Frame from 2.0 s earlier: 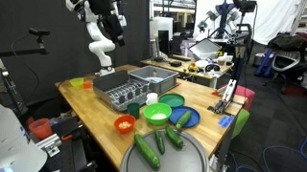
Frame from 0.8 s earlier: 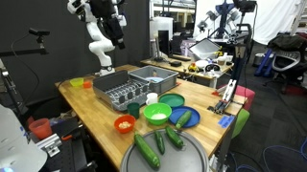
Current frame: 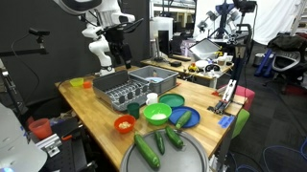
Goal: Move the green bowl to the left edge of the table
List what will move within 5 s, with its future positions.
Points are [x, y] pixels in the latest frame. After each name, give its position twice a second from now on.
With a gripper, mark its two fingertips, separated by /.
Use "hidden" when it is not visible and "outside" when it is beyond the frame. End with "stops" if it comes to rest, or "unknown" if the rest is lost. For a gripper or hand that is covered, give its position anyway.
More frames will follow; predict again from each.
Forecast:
gripper: [128, 68]/[119, 64] [128, 68]/[119, 64] [133, 78]/[122, 73] [141, 94]/[131, 88] [151, 103]/[141, 95] [153, 104]/[143, 96] [156, 109]/[146, 100] [162, 117]/[154, 108] [164, 121]/[155, 111] [164, 122]/[155, 113] [162, 122]/[158, 117]

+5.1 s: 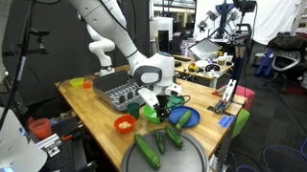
green bowl: [156, 113] [154, 112] [156, 110] [158, 109] [148, 103] [128, 99] [102, 98] [93, 102] [97, 105] [100, 110] [102, 114]
gripper: [162, 122]/[158, 117] [161, 119]/[160, 119] [161, 117]/[161, 117] [164, 115]/[163, 115] [158, 108]/[157, 108] [137, 98]/[137, 98] [115, 99]/[114, 99] [106, 104]/[106, 104] [112, 105]/[111, 105] [115, 111]/[114, 111] [115, 113]/[115, 113]

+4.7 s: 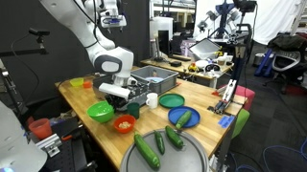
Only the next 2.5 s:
gripper: [115, 112]/[114, 112] [116, 114]/[113, 113] [123, 113]/[112, 110] [130, 106]/[116, 102] [128, 104]/[114, 100] [128, 104]/[114, 100]

